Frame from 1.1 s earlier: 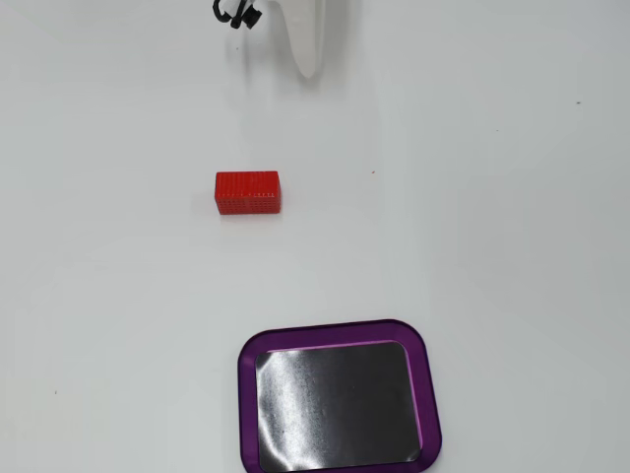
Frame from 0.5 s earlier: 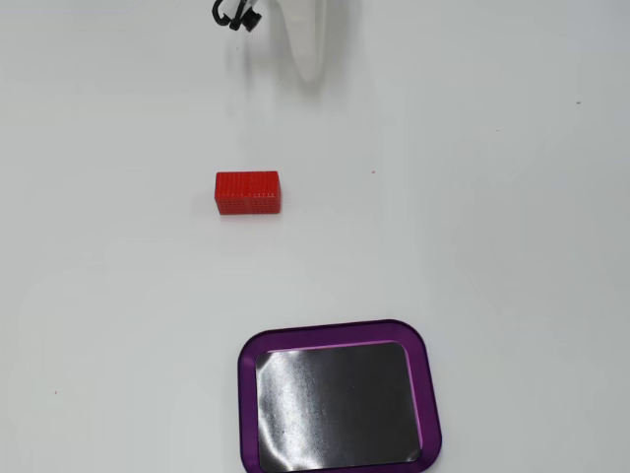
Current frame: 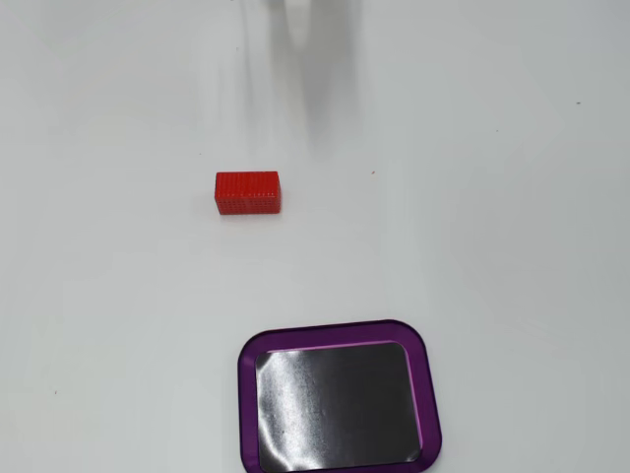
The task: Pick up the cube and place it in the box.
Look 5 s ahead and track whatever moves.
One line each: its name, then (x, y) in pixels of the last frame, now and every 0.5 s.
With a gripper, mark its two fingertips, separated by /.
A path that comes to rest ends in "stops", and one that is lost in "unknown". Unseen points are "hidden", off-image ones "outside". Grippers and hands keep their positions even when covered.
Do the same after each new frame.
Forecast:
red block: (248, 192) (248, 192) (248, 192) (249, 187) (265, 164) (301, 185) (334, 311) (340, 313) (379, 305) (371, 314) (341, 447)
white robot gripper: (298, 47)/(304, 43) (269, 125)/(276, 99) (239, 202)/(249, 154) (238, 210)/(244, 167) (257, 182)/(261, 153) (293, 201)/(299, 177) (330, 331)/(332, 296) (335, 333)/(337, 298) (378, 325)/(375, 290) (370, 336)/(368, 299) (366, 331)/(360, 305)

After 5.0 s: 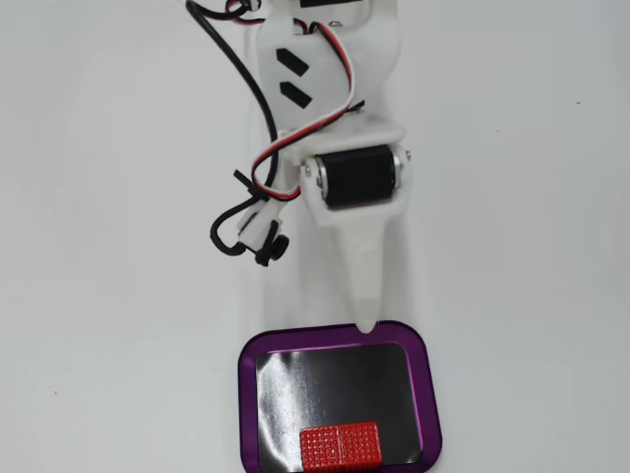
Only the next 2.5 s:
white robot gripper: (366, 331)/(360, 305) (333, 236)/(333, 219) (300, 142)/(306, 134) (281, 87)/(292, 83) (286, 90)/(299, 82) (295, 79)/(302, 74)

